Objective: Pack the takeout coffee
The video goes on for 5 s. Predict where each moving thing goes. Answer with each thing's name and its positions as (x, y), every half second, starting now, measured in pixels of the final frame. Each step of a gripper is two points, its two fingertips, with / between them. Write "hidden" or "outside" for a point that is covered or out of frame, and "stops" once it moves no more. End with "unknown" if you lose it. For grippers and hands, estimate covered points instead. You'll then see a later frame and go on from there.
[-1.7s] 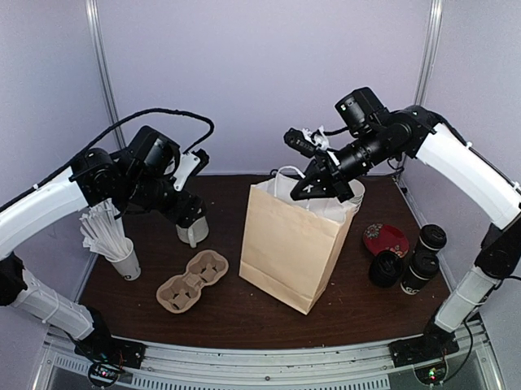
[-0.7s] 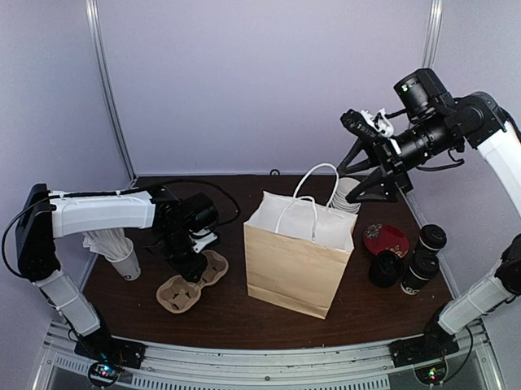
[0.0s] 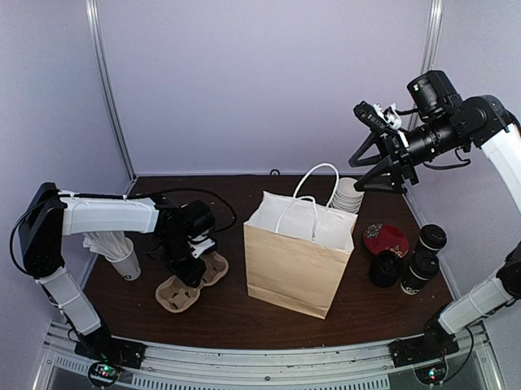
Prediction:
brown paper bag with white handles: (299, 253) (299, 253) (299, 250) (299, 243) (299, 229) (294, 245) (305, 259) (303, 257) (308, 267) (305, 267) (301, 260)
cardboard cup carrier: (192, 282) (191, 280) (191, 247) (194, 187) (212, 149) (261, 173) (306, 217) (323, 250) (329, 276) (330, 274) (332, 258)
robot's left gripper: (185, 276)/(196, 285) (189, 278)/(197, 285) (180, 248)/(189, 254) (175, 173)/(183, 178) (204, 150)/(209, 156) (257, 172)/(258, 185) (295, 216)/(293, 233) (315, 239)/(312, 255) (325, 263)/(320, 280) (329, 261)/(325, 277) (328, 247)/(324, 264)
robot's right gripper: (356, 187)/(351, 164) (353, 188)/(349, 166) (348, 170)/(355, 154) (321, 181)/(323, 175) (307, 164)/(307, 164) (298, 195)/(298, 195) (308, 201)/(308, 201) (309, 209)/(309, 209) (309, 207)/(309, 207) (308, 210)/(308, 210) (308, 213)/(308, 213)

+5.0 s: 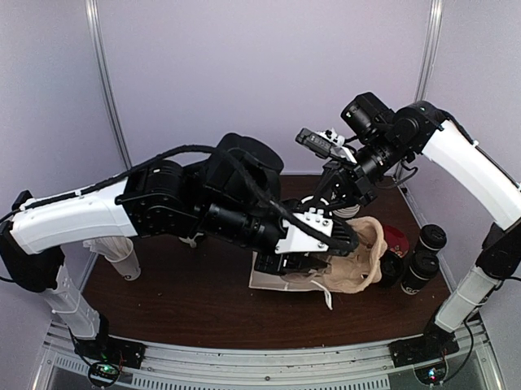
brown paper bag with white handles: (301, 259) (297, 256) (291, 254) (290, 255) (291, 254) (292, 252) (293, 251) (297, 244) (298, 240) (298, 240) (295, 249)
cardboard cup carrier: (332, 257) (333, 263) (330, 269) (322, 271) (315, 268) (308, 262) (301, 256) (299, 242) (300, 235) (297, 234) (293, 237)
robot's left gripper: (328, 246)/(325, 263) (338, 251)/(335, 268) (326, 254)/(323, 271) (315, 257)/(312, 274) (307, 248)/(304, 266) (296, 238)/(294, 254) (295, 242)/(292, 258) (288, 230)/(287, 245) (287, 225)/(287, 239) (282, 224)/(283, 238) (281, 222)/(282, 234)
robot's right gripper: (308, 213)/(308, 213) (308, 215)/(308, 215) (309, 217)/(309, 217) (308, 202)/(308, 202) (313, 204)/(313, 204) (323, 213)/(320, 210) (317, 191)/(315, 188) (363, 194)/(350, 174) (350, 275)/(330, 244) (363, 259)/(347, 223) (322, 258)/(315, 232)

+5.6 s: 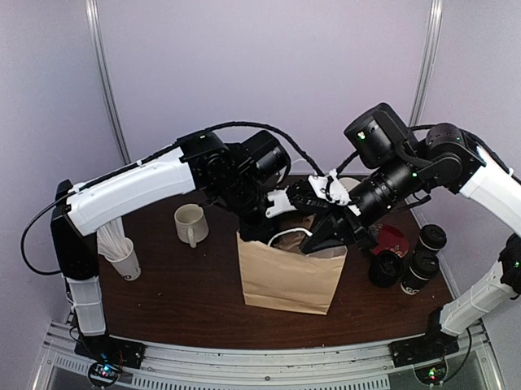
brown paper bag with white handles: (291, 260) (280, 272) (278, 280) (278, 280) (279, 279) (280, 277) (278, 278) stops
cardboard cup carrier: (289, 241) (279, 267) (278, 276) (278, 284) hidden hidden hidden hidden hidden hidden hidden
robot's left gripper: (273, 229)/(275, 241) (266, 263)/(266, 276) (264, 265)/(264, 278) (266, 275)/(266, 287) (266, 289)/(266, 301) (262, 282)/(263, 304) (265, 253)/(268, 285) (270, 236)/(273, 267) (257, 175)/(266, 207) (285, 183)/(294, 199) (294, 191)/(295, 191)
robot's right gripper: (302, 250)/(302, 250) (299, 271)/(299, 271) (300, 288)/(291, 277) (342, 281)/(317, 246) (365, 259)/(343, 218) (361, 250)/(342, 208) (354, 226)/(340, 187) (341, 215)/(331, 182) (321, 207)/(317, 184) (329, 258)/(307, 228) (286, 249)/(285, 248)

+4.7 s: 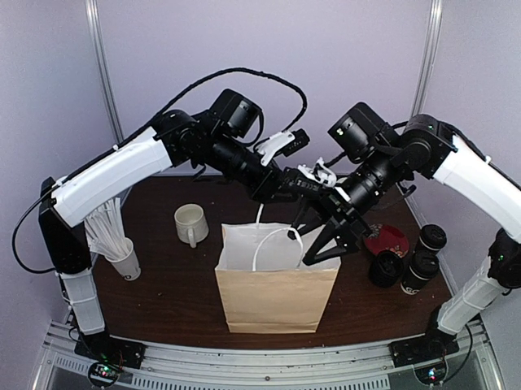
brown paper bag with white handles: (278, 278) (275, 273) (271, 250) (279, 247) (282, 249) (281, 240) (276, 214) (278, 232) (286, 233) (286, 232) (283, 220)
robot's left gripper: (290, 191)/(296, 199) (291, 179)/(291, 180) (266, 125)/(266, 125) (247, 148)/(269, 170) (262, 145)/(282, 168) (284, 162)/(285, 162) (276, 117)/(276, 117) (270, 141)/(280, 150) (251, 121)/(274, 143) (273, 150)/(289, 164) (289, 146)/(289, 146)
robot's right gripper: (306, 263)/(291, 238) (282, 219)/(282, 219) (291, 171)/(291, 171) (294, 207)/(290, 175) (311, 217)/(304, 182) (292, 203)/(292, 203) (297, 154)/(297, 154) (291, 197)/(290, 184) (355, 177)/(354, 150) (378, 186)/(385, 169) (386, 185)/(395, 170)

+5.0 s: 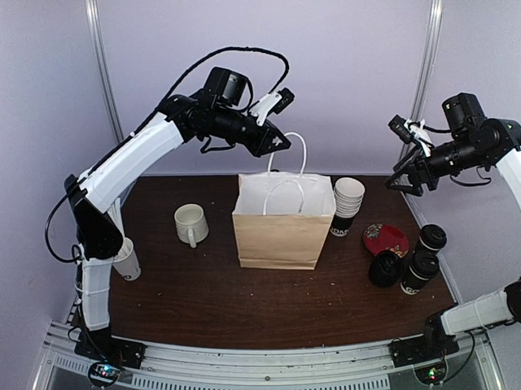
brown paper bag with white handles: (283, 220) (278, 214) (276, 232) (276, 235) (278, 241) (277, 260) (277, 271) stops
cardboard cup carrier: hidden (263, 222) (260, 242) (260, 245) (261, 246) (262, 254) (262, 259) stops
robot's left gripper: (289, 146)/(289, 146) (290, 164)/(290, 164) (290, 181)/(290, 181) (289, 180)/(289, 180) (292, 190)/(292, 190) (292, 231)/(292, 231) (289, 236)/(289, 236) stops
robot's right gripper: (386, 185)/(395, 170) (395, 215)/(406, 198) (394, 231)/(398, 213) (393, 243)/(397, 225) (390, 237)/(392, 219) (391, 238)/(395, 220) (403, 256)/(412, 238) (418, 263)/(431, 242) (420, 269)/(432, 249) (419, 272)/(429, 254) (419, 267)/(432, 246)

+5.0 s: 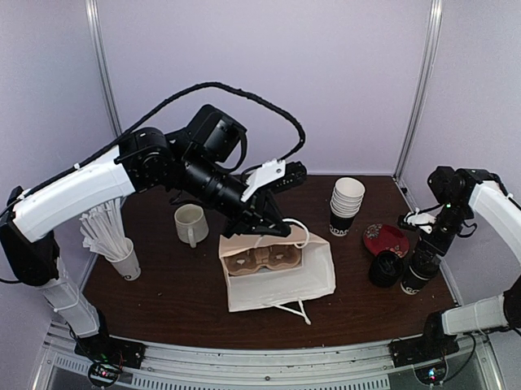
brown paper bag with white handles: (278, 268) (277, 270) (277, 270) (278, 269) (280, 268) (280, 270) (280, 273) (280, 271) (278, 270) (277, 272) (282, 281)
cardboard cup carrier: (262, 258) (262, 261) (262, 261) (262, 261) (263, 261) (264, 261) (265, 261) (265, 260) (263, 263) (261, 266) (263, 274)
black lidded coffee cup: (419, 273) (419, 273) (420, 258) (422, 233) (385, 230) (353, 242) (324, 265) (299, 276) (296, 259) (294, 256) (292, 267)
robot's left gripper: (288, 233)/(288, 233) (287, 232)/(287, 232) (287, 232)/(287, 232) (291, 227)/(291, 228) (301, 220)/(301, 220) (296, 219)/(296, 220) (293, 217)/(293, 218) (293, 210)/(293, 210) (290, 213)/(292, 218) (264, 176)/(274, 206) (232, 178)/(249, 197)
robot's right gripper: (419, 267)/(432, 246) (422, 270)/(433, 252) (421, 272)/(431, 256) (431, 235)/(442, 217) (415, 209)/(409, 182) (372, 256)/(359, 221) (328, 274)/(314, 238) (315, 298)/(297, 266) (314, 276)/(298, 248) (314, 269)/(300, 239) (318, 286)/(304, 259)

